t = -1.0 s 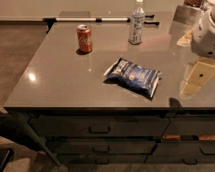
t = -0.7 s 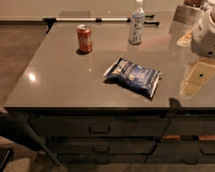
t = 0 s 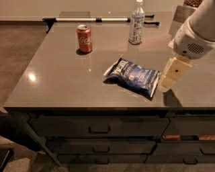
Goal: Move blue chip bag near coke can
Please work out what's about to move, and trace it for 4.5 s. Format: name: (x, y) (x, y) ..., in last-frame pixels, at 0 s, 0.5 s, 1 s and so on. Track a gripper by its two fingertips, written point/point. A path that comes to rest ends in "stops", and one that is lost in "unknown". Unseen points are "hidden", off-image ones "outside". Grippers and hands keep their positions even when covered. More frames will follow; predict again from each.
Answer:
blue chip bag: (133, 76) (133, 76) (133, 76) (132, 76) (129, 75) (125, 73) (119, 69) (114, 65) (106, 60) (101, 55)
robot gripper: (162, 90)/(170, 45) (149, 90)/(162, 50) (140, 93)/(152, 57) (134, 92)/(144, 63) (131, 87)/(138, 70) (127, 81)/(132, 74) (122, 76)/(126, 70) (116, 70)/(120, 65) (109, 65)/(112, 60) (104, 59)/(107, 55)

